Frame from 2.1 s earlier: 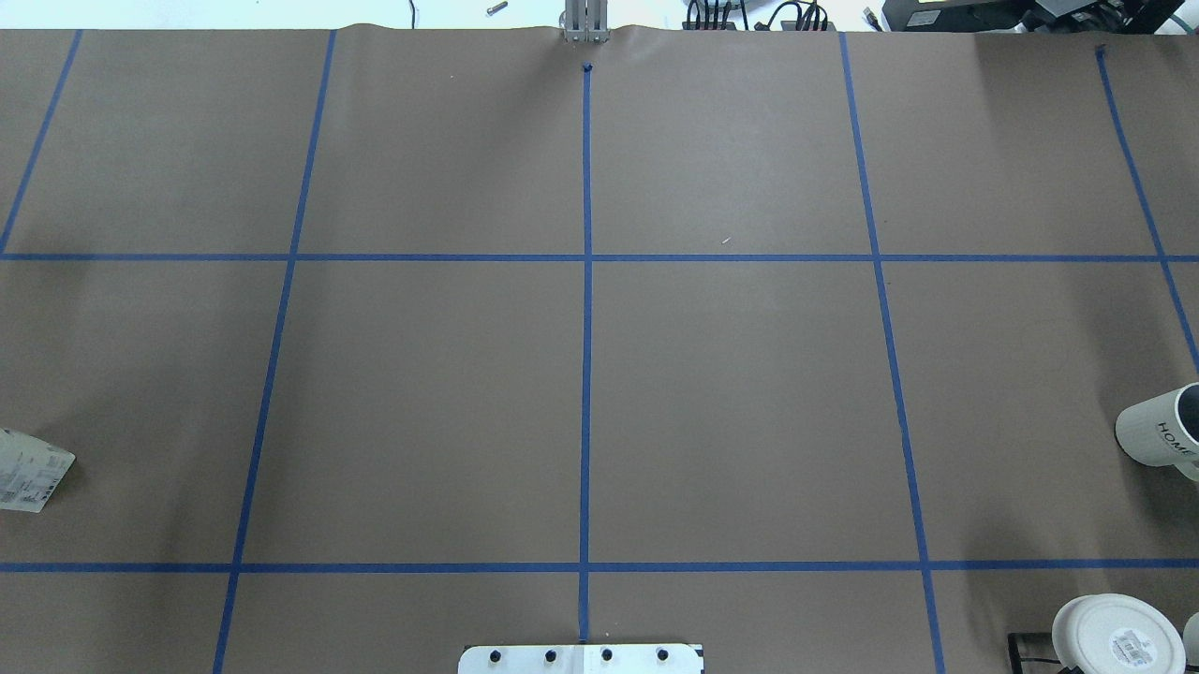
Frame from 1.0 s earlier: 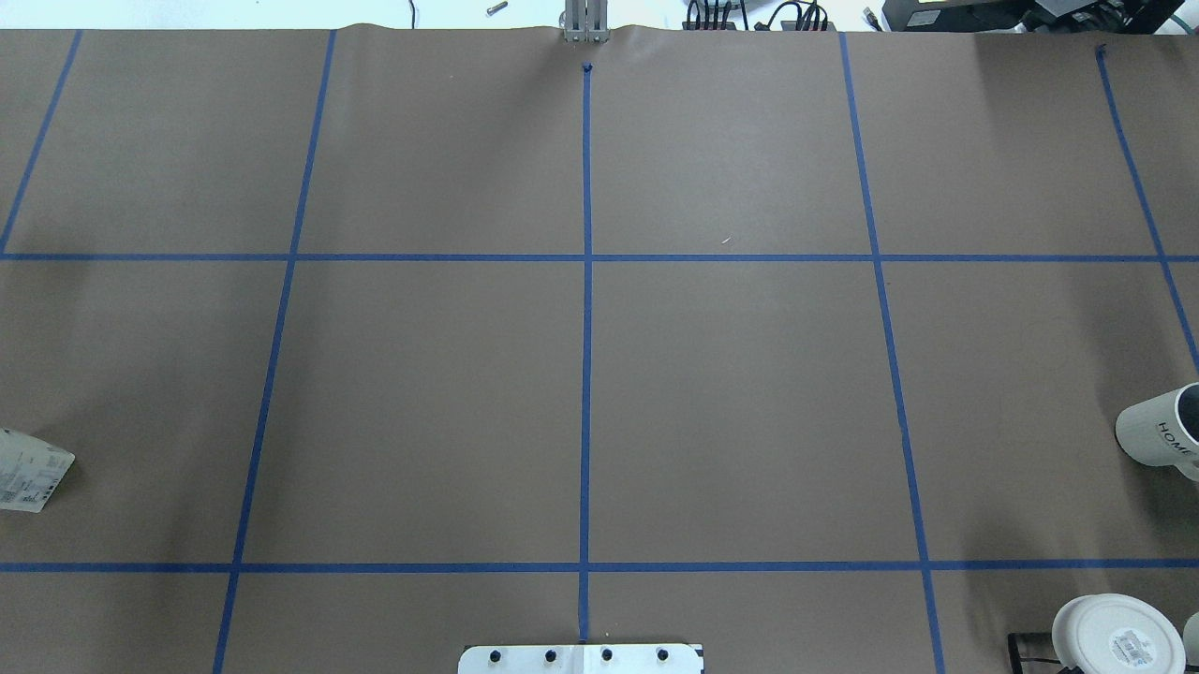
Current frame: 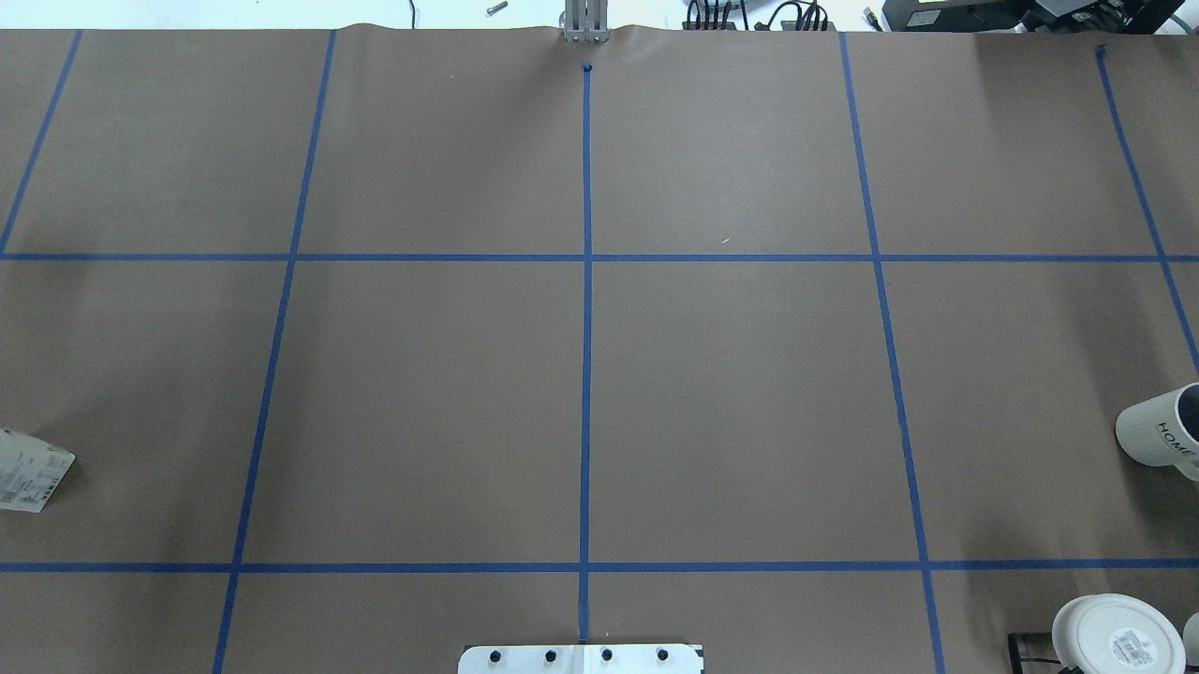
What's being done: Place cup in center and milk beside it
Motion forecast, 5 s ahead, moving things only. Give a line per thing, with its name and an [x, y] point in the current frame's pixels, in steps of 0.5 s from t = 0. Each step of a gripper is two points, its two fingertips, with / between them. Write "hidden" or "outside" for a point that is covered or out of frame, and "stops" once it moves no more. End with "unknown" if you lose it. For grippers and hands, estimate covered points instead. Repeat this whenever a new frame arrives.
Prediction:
white mug: [1165, 429] [1165, 429] [1165, 429] [1165, 429] [1148, 409] [1120, 377] [1030, 269] [886, 200] [709, 199] [654, 216] [599, 234]
robot's right gripper: outside outside outside outside outside [1172, 359]/[1174, 358] [1078, 245]/[1081, 245] [937, 183]/[940, 184] [748, 191]/[751, 191] [646, 194]/[648, 195] [629, 227]/[632, 228]

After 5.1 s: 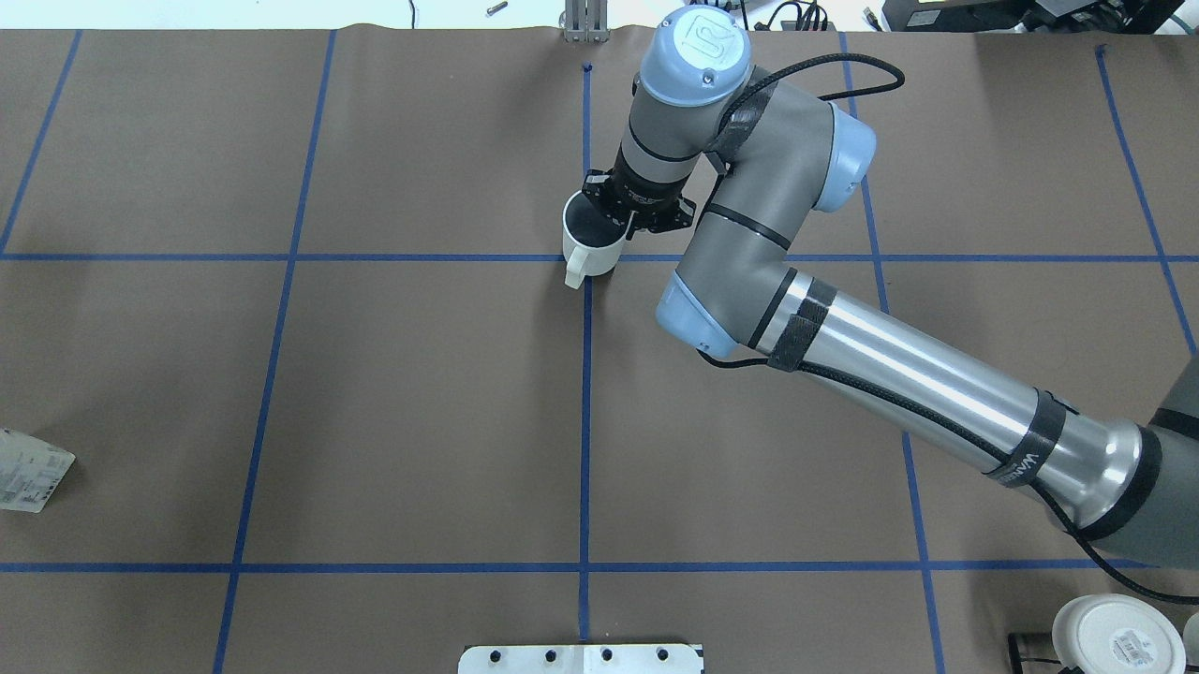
robot's right gripper: [630, 231]/[633, 231] [626, 225]/[652, 234] [653, 180]/[720, 203] [766, 172]/[841, 186] [881, 169]/[959, 180] [898, 172]/[975, 182] [899, 180]/[976, 190] stops

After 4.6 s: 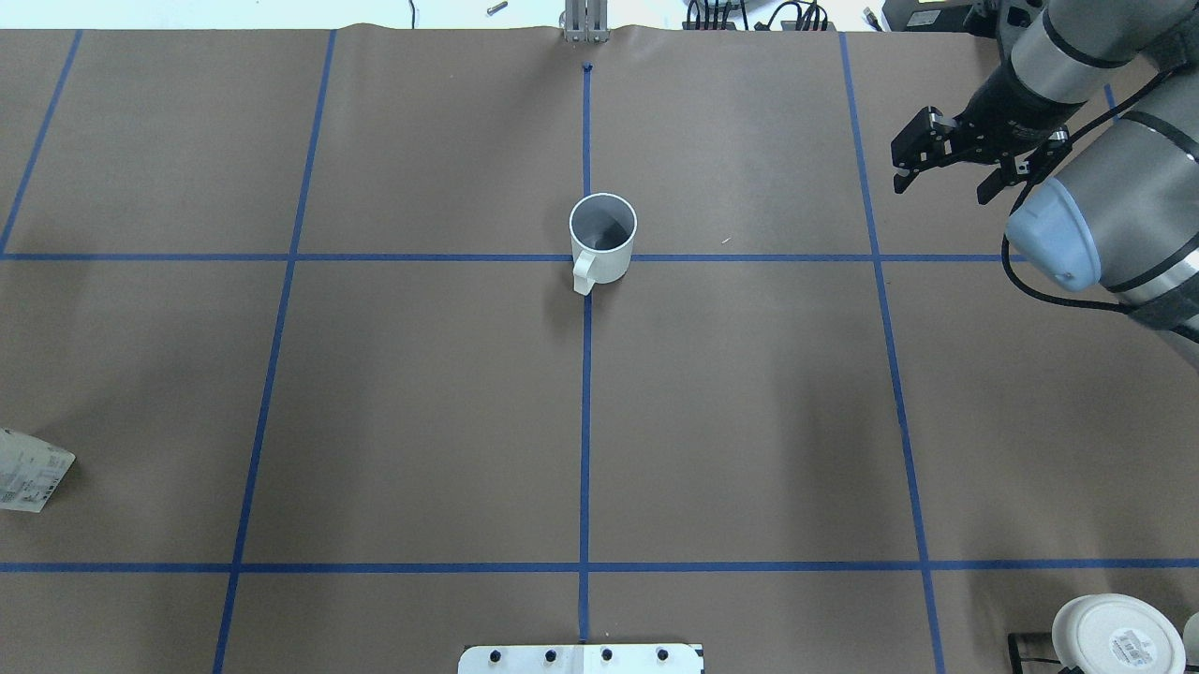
blue and white milk carton: [26, 468] [28, 465] [43, 425] [92, 322] [272, 239] [376, 218] [455, 214] [517, 213] [524, 217] stops
robot's left gripper: outside outside outside [25, 267]/[62, 278] [223, 175]/[267, 178] [428, 159]/[467, 156] [484, 172]/[522, 169] [496, 180]/[533, 177] [506, 190]/[544, 186] [477, 152]/[555, 142] [310, 121]/[393, 106]
robot's right gripper: [900, 189]/[977, 198] [898, 188]/[975, 198] [896, 189]/[973, 199] [896, 188]/[973, 197] [900, 190]/[977, 199] [908, 196]/[986, 205] [911, 196]/[988, 206] [911, 197]/[988, 207] [910, 197]/[987, 207] [914, 193]/[992, 203] [939, 186]/[1018, 193]

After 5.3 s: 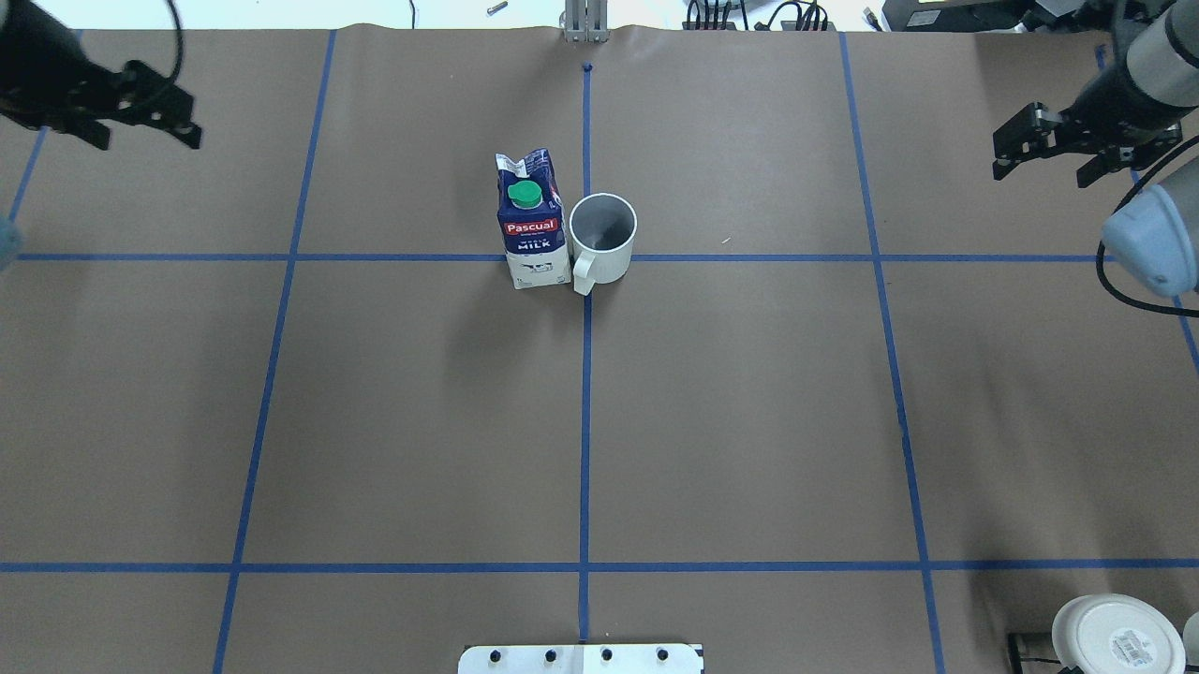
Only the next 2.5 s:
robot's left gripper: [119, 124]/[202, 127] outside outside outside outside outside
robot's right gripper: [1002, 175]/[1081, 180] [1134, 189]/outside outside outside outside outside

